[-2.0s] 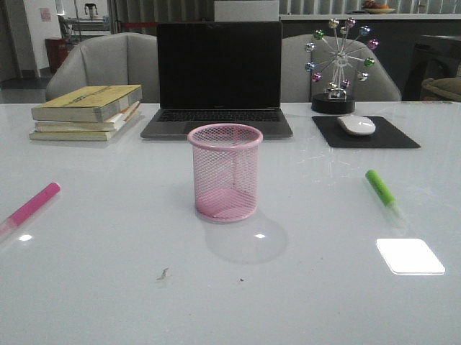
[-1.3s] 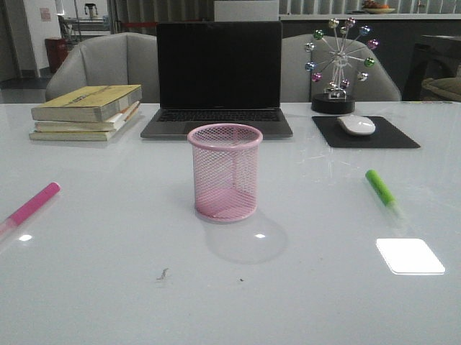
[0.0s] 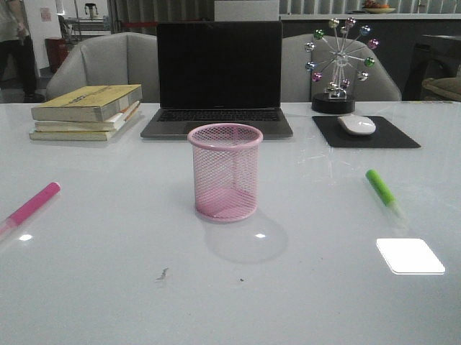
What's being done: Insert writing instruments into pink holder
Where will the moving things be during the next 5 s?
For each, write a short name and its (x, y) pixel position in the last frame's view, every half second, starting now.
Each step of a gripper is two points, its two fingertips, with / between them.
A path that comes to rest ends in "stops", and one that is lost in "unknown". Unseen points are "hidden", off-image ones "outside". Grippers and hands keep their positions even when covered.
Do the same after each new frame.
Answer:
green highlighter pen: (386, 196) (386, 196) (386, 196) (386, 196) (386, 195) (385, 194) (383, 191) (325, 63) (230, 54) (218, 105) (222, 121)
robot's right gripper: outside outside outside (418, 112)/(457, 111) (364, 178)/(396, 178) (364, 197)/(393, 197) (366, 192)/(385, 191) (306, 56)/(325, 56) (216, 45)/(235, 44) (203, 96)/(221, 93) (208, 110)/(228, 108)

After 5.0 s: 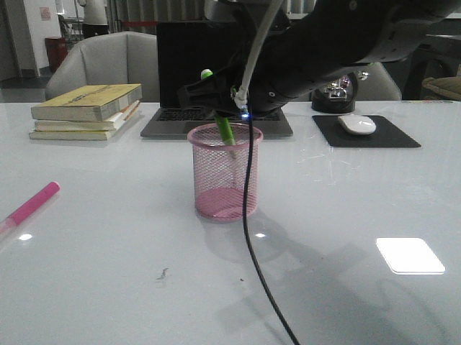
green highlighter pen: (222, 121) (222, 139) (221, 157) (221, 160) stops
pink highlighter pen: (27, 210) (27, 210) (27, 210) (27, 210) (27, 210) (27, 210) (27, 210) (27, 210) (25, 210) (20, 209) (28, 186)
robot's left gripper: outside outside outside outside outside (13, 98)/(43, 96) (27, 170)/(56, 168) (32, 168)/(60, 167) (28, 200)/(56, 198) (35, 200)/(51, 199) (50, 171)/(63, 171)
robot's right gripper: (208, 110)/(227, 108) (220, 45)/(250, 43) outside outside outside outside outside outside outside outside outside

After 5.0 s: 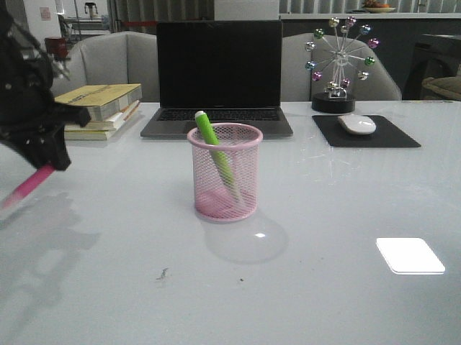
pink highlighter pen: (29, 185) (115, 55) (223, 48) (225, 100) (225, 150) (227, 159) stops
robot's left gripper: (52, 167)/(65, 167) (127, 29)/(140, 29) (227, 4)/(242, 2) (228, 61)/(243, 59) (216, 52)/(261, 47) outside outside outside outside stops

